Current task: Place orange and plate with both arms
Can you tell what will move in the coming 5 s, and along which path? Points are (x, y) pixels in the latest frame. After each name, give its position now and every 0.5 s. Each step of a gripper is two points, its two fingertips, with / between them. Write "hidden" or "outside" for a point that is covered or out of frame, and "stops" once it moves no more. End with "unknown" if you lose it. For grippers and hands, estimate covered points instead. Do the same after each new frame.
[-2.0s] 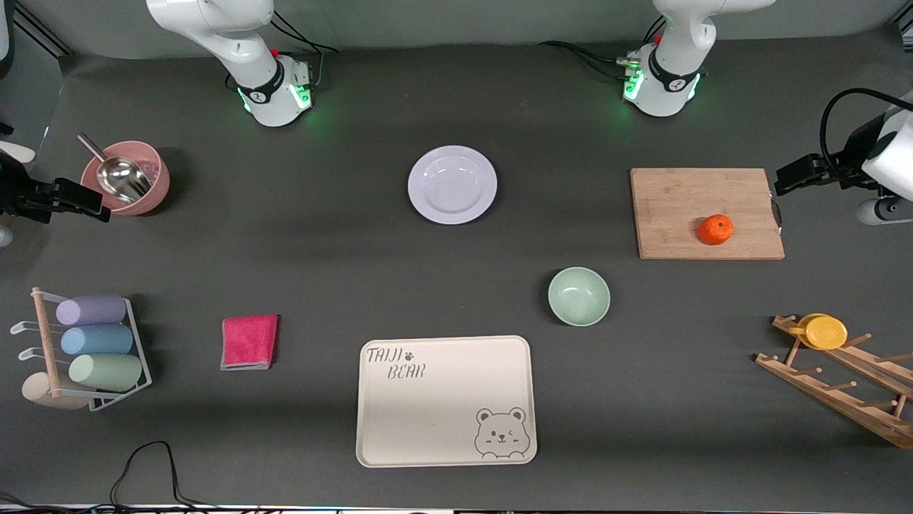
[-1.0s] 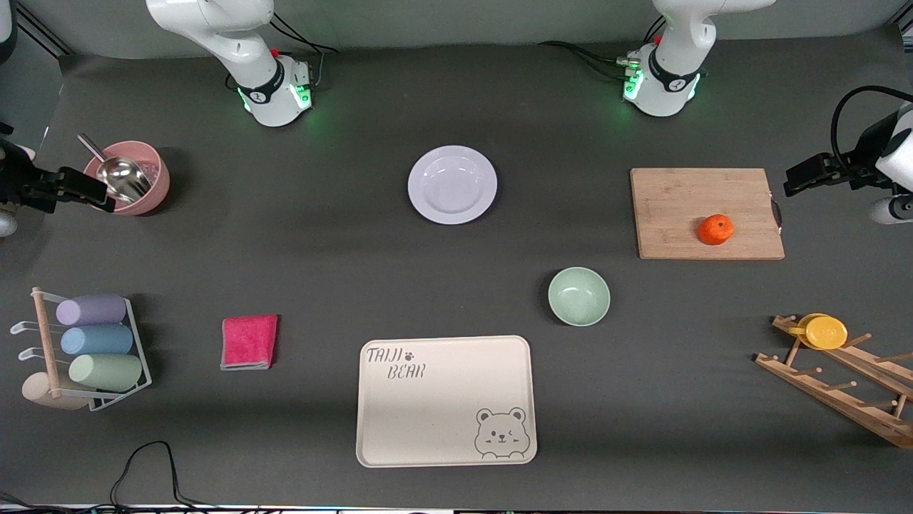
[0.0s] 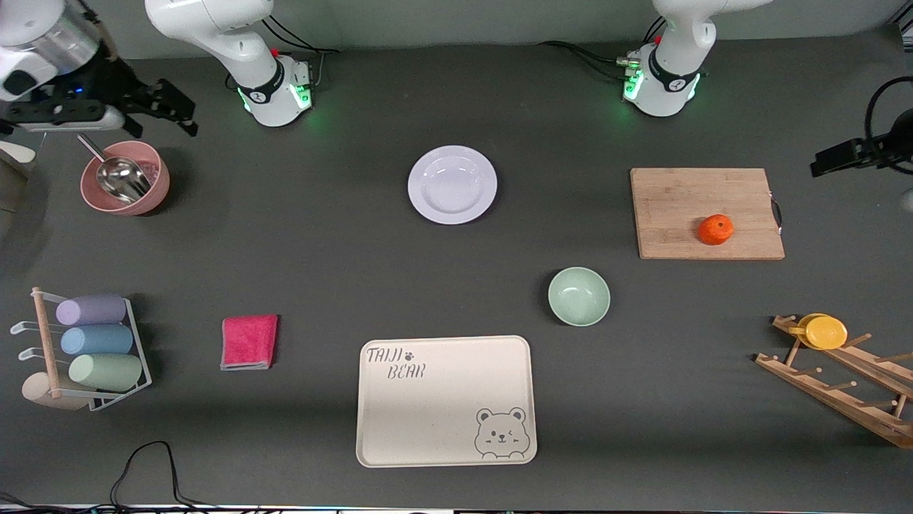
orange: (716, 228) (716, 228) (716, 228) (716, 228) (716, 228) (716, 228) (716, 228) (723, 227) (743, 224) (794, 198) (793, 177)
robot's left gripper: (818, 168)/(878, 161) (836, 109)/(896, 100) (764, 152)/(814, 146) (718, 195)/(759, 190) (701, 220)/(739, 216) (701, 225)/(739, 222) (704, 227)/(741, 226) (706, 227)/(733, 225) (716, 226)/(742, 224) (786, 196)/(821, 194) (798, 166)/(837, 164)
robot's right gripper: (145, 134)/(196, 133) (189, 128)/(238, 122) (223, 134)/(259, 126) (273, 153)/(297, 141) (312, 177)/(327, 163) (337, 194)/(346, 177) (363, 201)/(370, 182) (373, 194)/(378, 177) (371, 196)/(374, 181) (369, 195)/(372, 182) (359, 195)/(362, 181)

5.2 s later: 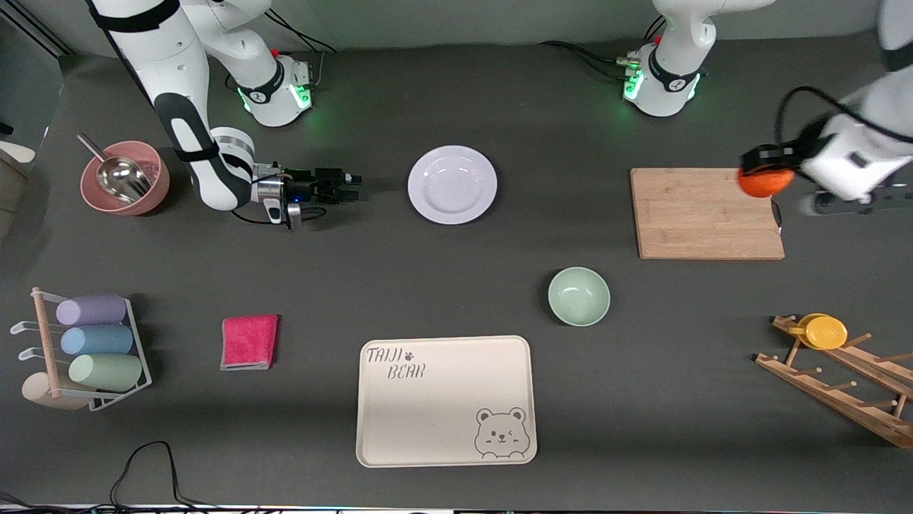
orange: (765, 177) (612, 198) hidden hidden hidden (458, 191) stops
robot's left gripper: (744, 171)/(784, 167) (585, 196)/(620, 187) (497, 209)/(527, 199) (464, 208)/(490, 198) (442, 190)/(466, 180) (441, 194)/(469, 182) (442, 196)/(475, 182) (506, 218)/(547, 206) (631, 244)/(679, 236) (769, 225)/(822, 222) (782, 203)/(838, 199)
robot's right gripper: (358, 195)/(362, 181) (358, 195)/(362, 181) (358, 196)/(362, 181) (360, 195)/(364, 182) (364, 192)/(366, 186) (364, 192)/(366, 186) (364, 192)/(366, 186) (366, 194)/(368, 188) (383, 194)/(385, 188) (399, 194)/(400, 188) (413, 195)/(415, 189)

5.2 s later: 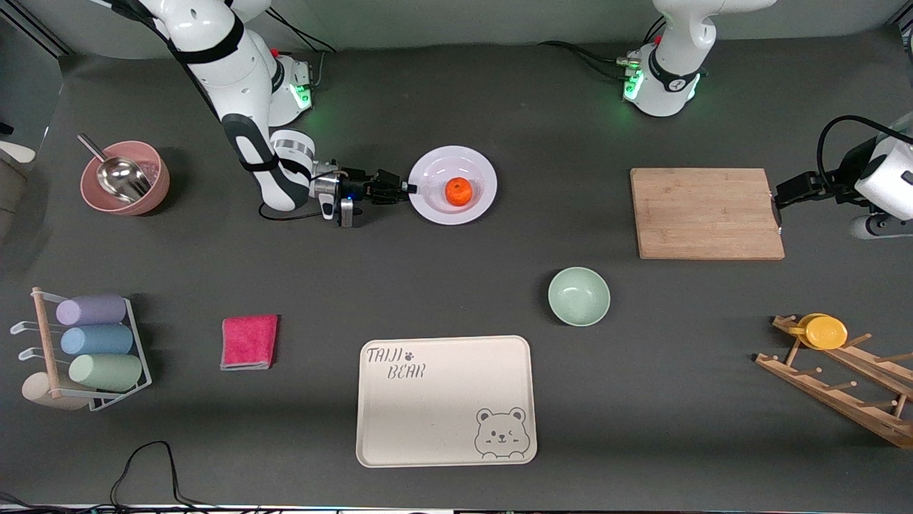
orange: (458, 191) (459, 194) (460, 196) (463, 192) (457, 184) (449, 202) (457, 290) (459, 373) (450, 395) stops
lavender plate: (452, 184) (453, 187) (453, 189) (456, 185) (450, 176) (442, 194) (449, 279) (452, 360) (443, 384) stops
robot's right gripper: (414, 196)/(416, 190) (415, 193)/(416, 193) (416, 194)/(416, 194) (417, 195)/(417, 195) (414, 173)/(414, 173) (392, 197)/(392, 197) (401, 293)/(401, 293) (398, 375)/(398, 375) (394, 387)/(394, 387) stops

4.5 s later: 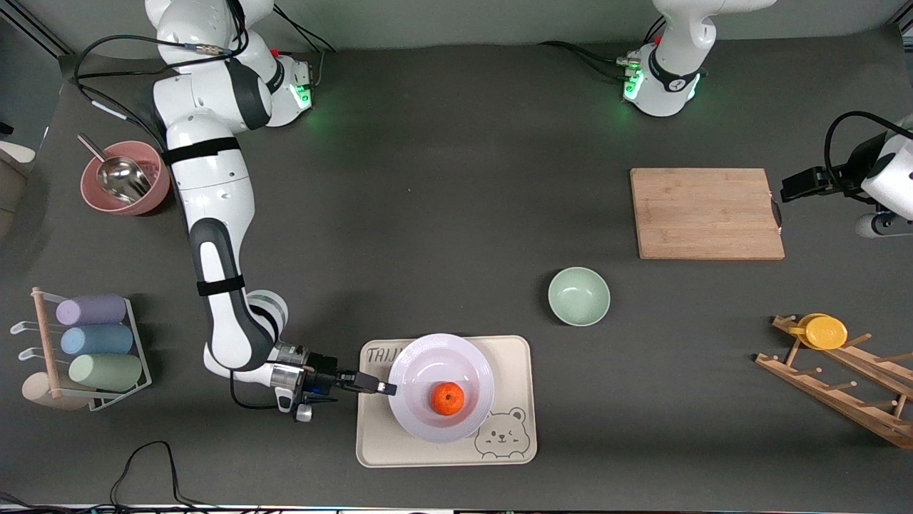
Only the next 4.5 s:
robot's right gripper: (395, 391)/(395, 391) (399, 389)/(400, 389) (400, 389)/(400, 389) (397, 391)/(400, 388) (386, 393)/(390, 390) (353, 387)/(355, 384) (304, 356)/(309, 353) (192, 315)/(218, 304) (70, 260)/(120, 249) (61, 236)/(115, 230)

